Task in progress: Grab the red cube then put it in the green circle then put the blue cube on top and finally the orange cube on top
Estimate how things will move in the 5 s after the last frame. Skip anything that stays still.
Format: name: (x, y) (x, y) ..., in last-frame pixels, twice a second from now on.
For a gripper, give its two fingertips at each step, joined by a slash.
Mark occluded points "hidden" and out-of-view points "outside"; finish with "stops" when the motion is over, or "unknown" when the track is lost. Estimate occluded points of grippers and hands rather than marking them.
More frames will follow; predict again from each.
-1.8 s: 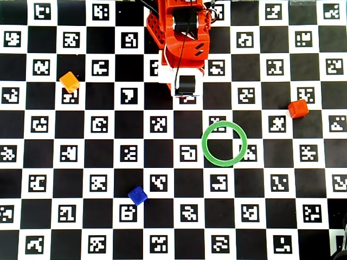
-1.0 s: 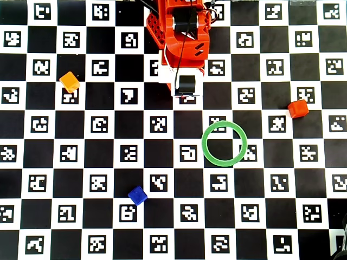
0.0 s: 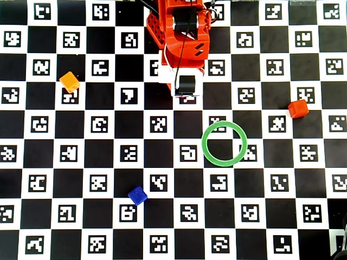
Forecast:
red robot gripper: (185, 96)/(181, 96) (185, 96)/(181, 96) (187, 96)/(183, 96) (195, 96)/(191, 94) (232, 106)/(223, 99) (277, 103)/(258, 92) (314, 98)/(287, 88) (319, 90)/(291, 95) (317, 95)/(290, 102) (314, 100)/(288, 108) (311, 103)/(287, 110)

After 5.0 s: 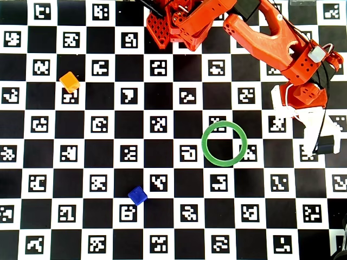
red robot gripper: (311, 103)/(287, 110) (307, 106)/(288, 111) (306, 107)/(289, 110) (305, 108)/(289, 108) (302, 108)/(286, 102) (266, 135)/(255, 123) (248, 145)/(244, 130) (240, 149)/(238, 132) (232, 152)/(231, 135) (229, 152)/(229, 135) (228, 150)/(229, 133)

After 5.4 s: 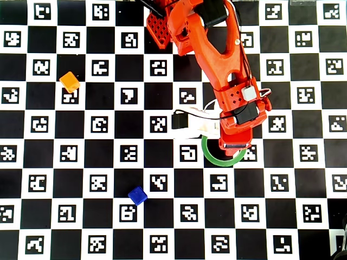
red robot gripper: (228, 151)/(229, 132) (229, 165)/(229, 132) (227, 168)/(227, 133) (220, 163)/(223, 128) (212, 169)/(217, 132) (203, 176)/(211, 136) (189, 184)/(203, 146) (160, 200)/(180, 166) (145, 206)/(166, 175) (134, 208)/(155, 181) (123, 210)/(145, 187)

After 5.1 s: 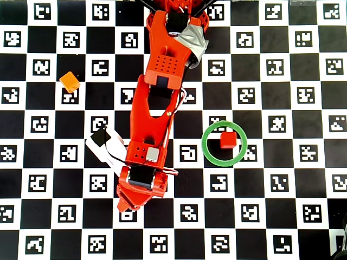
red robot gripper: (121, 211)/(143, 188) (121, 210)/(143, 189) (127, 206)/(141, 189) (132, 202)/(143, 186) (151, 189)/(160, 174) (169, 168)/(177, 153) (191, 160)/(197, 144) (214, 156)/(218, 138) (229, 152)/(231, 134) (230, 149)/(232, 132) (230, 147)/(232, 130)

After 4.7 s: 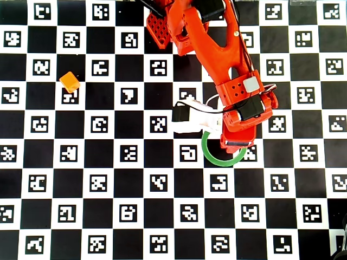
red robot gripper: (230, 148)/(233, 131) (230, 147)/(232, 130) (228, 150)/(232, 129) (224, 158)/(231, 128) (220, 162)/(230, 126) (207, 162)/(221, 122) (149, 155)/(167, 119) (95, 136)/(119, 104) (70, 120)/(96, 91) (63, 108)/(87, 81) (55, 95)/(79, 71)

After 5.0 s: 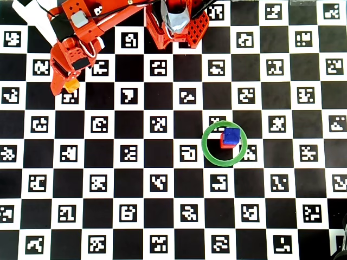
orange cube: (69, 82) (69, 82) (69, 82) (70, 82) (71, 83) (71, 83) (76, 79) (78, 75) hidden hidden hidden
red robot gripper: (55, 95)/(79, 71) (57, 96)/(78, 74) (60, 98)/(78, 76) (61, 95)/(78, 77) (63, 92)/(78, 77) (63, 90)/(78, 77) (68, 86)/(83, 73) (77, 90)/(91, 77) (96, 107)/(109, 93) (135, 125)/(143, 108) (176, 139)/(181, 121)

